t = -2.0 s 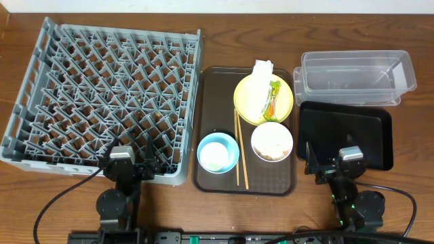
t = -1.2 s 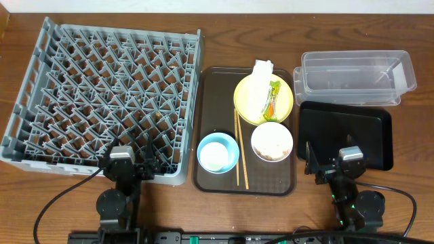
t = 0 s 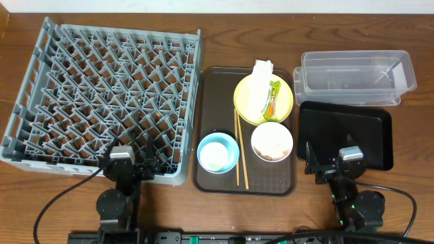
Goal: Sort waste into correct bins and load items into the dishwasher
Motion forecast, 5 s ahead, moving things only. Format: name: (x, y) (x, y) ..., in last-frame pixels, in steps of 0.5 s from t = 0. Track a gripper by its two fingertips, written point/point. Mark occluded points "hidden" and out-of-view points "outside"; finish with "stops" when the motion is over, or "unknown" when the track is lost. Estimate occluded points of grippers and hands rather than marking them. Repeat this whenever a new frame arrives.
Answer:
green and orange snack wrapper: (271, 101) (271, 101) (271, 101) (271, 101) (271, 101) (271, 101) (271, 101) (307, 68) (329, 71) (339, 85) (349, 87)
right gripper: (309, 142)/(349, 138) (311, 140)/(352, 136) (300, 110)/(335, 106) (287, 92)/(317, 89) (273, 98)/(297, 96) (265, 102)/(283, 101) (267, 103)/(278, 103) (298, 78)/(305, 77) (316, 63)/(328, 61) (289, 77)/(306, 75) (258, 95)/(274, 93)

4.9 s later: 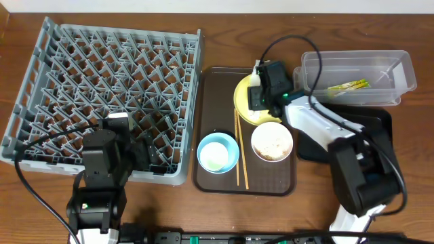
green and orange snack wrapper: (349, 86) (349, 89) (349, 91) hidden (352, 94) (352, 94) (352, 94) (352, 94) hidden (352, 94) (352, 94)
white paper napkin: (258, 89) (294, 83) (329, 76) hidden (340, 77) stops
pale pink bowl: (272, 142) (272, 142) (272, 142) (272, 142) (272, 142) (272, 142) (274, 137) (280, 134) (306, 125) (313, 123) (317, 122)
rice food scraps: (272, 144) (272, 144) (272, 144) (272, 144) (272, 144) (272, 144) (274, 140) (280, 137) (307, 129) (317, 131) (319, 137)
right gripper: (252, 97)/(269, 95) (283, 88)/(295, 85) (314, 78)/(322, 76) (312, 84)/(328, 79) (273, 119)/(295, 113) (252, 142)/(269, 135) (254, 142)/(260, 139) (260, 138)/(266, 136) (291, 123)/(296, 122) (305, 117)/(308, 118) (316, 113)/(318, 116)

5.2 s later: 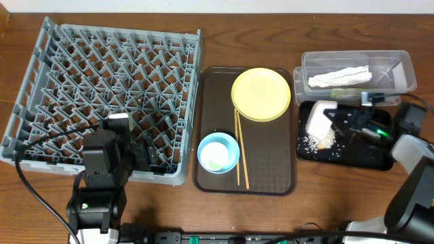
pale pink bowl: (321, 120) (350, 122) (341, 121) (322, 118) (310, 115) (285, 97) (269, 90) hidden hidden (259, 100) hidden
rice food scraps: (321, 139) (335, 137) (342, 138) stops
white cup: (214, 157) (214, 157) (214, 157) (214, 157) (214, 157) (214, 157) (214, 157) (214, 157) (215, 157) (216, 157) (225, 123)
right gripper: (323, 110)/(325, 114) (357, 111)/(358, 114) (348, 109)/(350, 113) (326, 107)/(328, 110) (311, 107)/(313, 109) (277, 94)/(279, 97) (254, 96)/(259, 95) (242, 109)/(254, 104) (232, 125)/(244, 123) (222, 142)/(232, 144) (232, 115)/(238, 118)

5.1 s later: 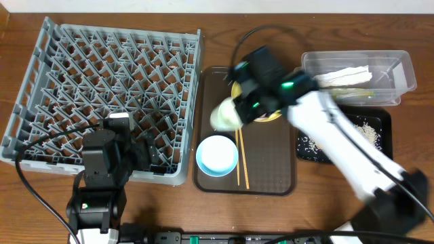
white cup: (227, 115) (227, 83) (215, 93) (205, 103) (201, 108) (201, 107) (193, 105) (153, 109) (120, 127) (127, 142) (125, 143)
left gripper: (108, 134)/(149, 133) (152, 105)/(182, 114) (182, 96)/(200, 115) (185, 98)/(201, 119) (190, 100)/(207, 123) (194, 100)/(210, 123) (185, 101)/(202, 119) (139, 110)/(162, 114) (109, 125)/(130, 127) (111, 131)/(137, 132) (112, 119)/(146, 120)
right gripper: (235, 107)/(240, 110) (237, 78)/(239, 81) (232, 82)/(233, 86) (221, 91)/(223, 96) (217, 95)/(219, 99) (217, 94)/(220, 103) (225, 91)/(231, 104) (261, 89)/(270, 96) (286, 92)/(298, 99) stops

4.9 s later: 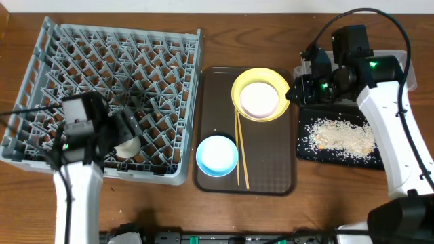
light blue bowl: (217, 156) (217, 156) (217, 156) (219, 151) (227, 134) (170, 87) (149, 82) (136, 89) (129, 107) stops
left gripper: (102, 119)/(136, 119) (153, 121)/(187, 122) (216, 134)/(237, 148) (232, 149)/(239, 154) (236, 138)/(243, 142) (174, 88)/(181, 92) (157, 73)/(159, 77) (133, 76)/(135, 83) (105, 81)/(108, 107) (128, 66)/(142, 85) (178, 47)/(202, 49)
right gripper: (287, 94)/(298, 100) (279, 96)/(292, 102) (294, 92)/(305, 100) (294, 92)/(305, 100) (294, 94)/(305, 101) (294, 94)/(305, 101) (294, 94)/(305, 101) (294, 94)/(305, 101) (294, 94)/(305, 101) (297, 95)/(309, 102) (326, 99)/(340, 104)

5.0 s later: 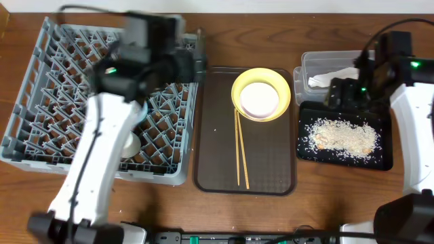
pale pink bowl: (259, 100) (259, 100) hidden hidden hidden (193, 61) (172, 54) (162, 68) (154, 76) (151, 77) hidden
yellow plate: (261, 94) (261, 94) (256, 97) (251, 99) stops
left gripper: (178, 47)/(202, 49) (258, 97)/(273, 108) (260, 101)/(272, 110) (262, 105)/(270, 111) (253, 96)/(259, 101) (201, 54)/(206, 58) (173, 46)/(176, 49) (152, 47)/(151, 59) (131, 45)/(128, 68) (140, 55)/(144, 80) (178, 76)/(199, 95)

